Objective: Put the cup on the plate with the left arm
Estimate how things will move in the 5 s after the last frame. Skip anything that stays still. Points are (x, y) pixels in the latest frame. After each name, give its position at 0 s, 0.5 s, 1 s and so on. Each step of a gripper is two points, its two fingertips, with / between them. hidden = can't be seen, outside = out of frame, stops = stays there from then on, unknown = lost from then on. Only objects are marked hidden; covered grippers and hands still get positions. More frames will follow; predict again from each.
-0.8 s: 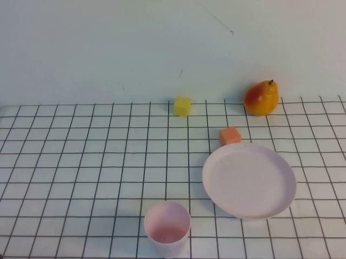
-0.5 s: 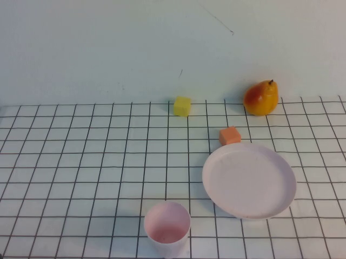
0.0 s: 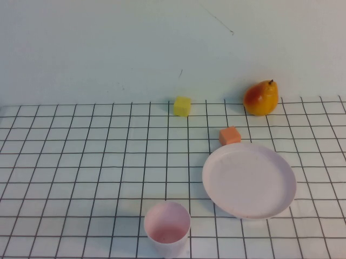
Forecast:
pink cup: (168, 229) (168, 229) (168, 229) (168, 229) (168, 229) (168, 229) (200, 206) (233, 184) (254, 170) (258, 169) (253, 168)
robot's left gripper: outside outside outside (91, 179)/(94, 180) (117, 177)/(128, 182) (142, 193)/(164, 209) (174, 194)/(175, 194) (233, 167)/(234, 167) (221, 123)/(237, 138) (157, 7)/(157, 7) outside

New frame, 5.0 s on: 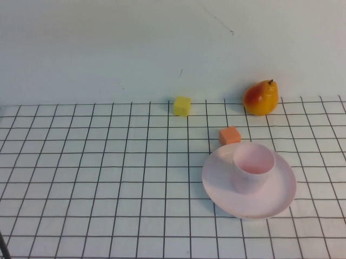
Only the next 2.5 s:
robot's left gripper: outside outside (96, 51)/(96, 51) (1, 169)/(1, 169) outside outside

